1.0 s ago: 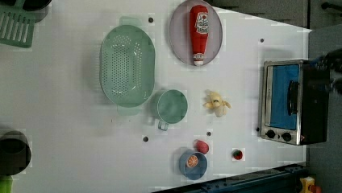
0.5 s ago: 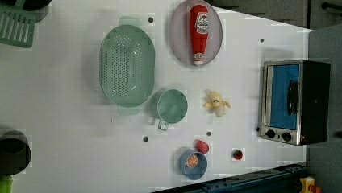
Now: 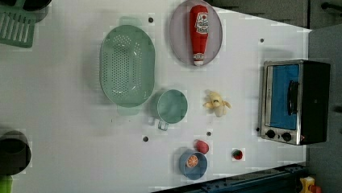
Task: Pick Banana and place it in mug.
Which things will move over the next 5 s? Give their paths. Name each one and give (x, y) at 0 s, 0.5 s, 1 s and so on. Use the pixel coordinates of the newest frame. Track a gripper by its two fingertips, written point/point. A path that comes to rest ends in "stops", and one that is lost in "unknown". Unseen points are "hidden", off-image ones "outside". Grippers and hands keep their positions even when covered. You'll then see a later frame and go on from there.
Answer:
peeled yellow toy banana: (217, 104) (217, 104) (217, 104) (216, 106) (244, 102) (272, 99) (294, 97) (244, 114) (209, 120) (190, 114) (171, 108)
robot gripper: outside (238, 111)/(255, 122) (223, 108)/(240, 112) (212, 112)/(226, 114) (237, 109)/(246, 113) (263, 107)/(269, 112) (284, 105)/(286, 113) (234, 124)/(241, 131) (202, 129)/(213, 136) (190, 120)/(203, 128) (178, 111)/(192, 121)

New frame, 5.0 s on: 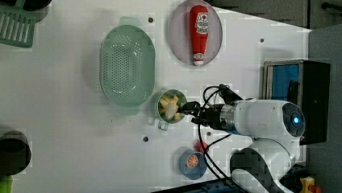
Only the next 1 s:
robot gripper: (177, 110)/(191, 120) (237, 97)/(248, 114) (297, 83)/(305, 108)

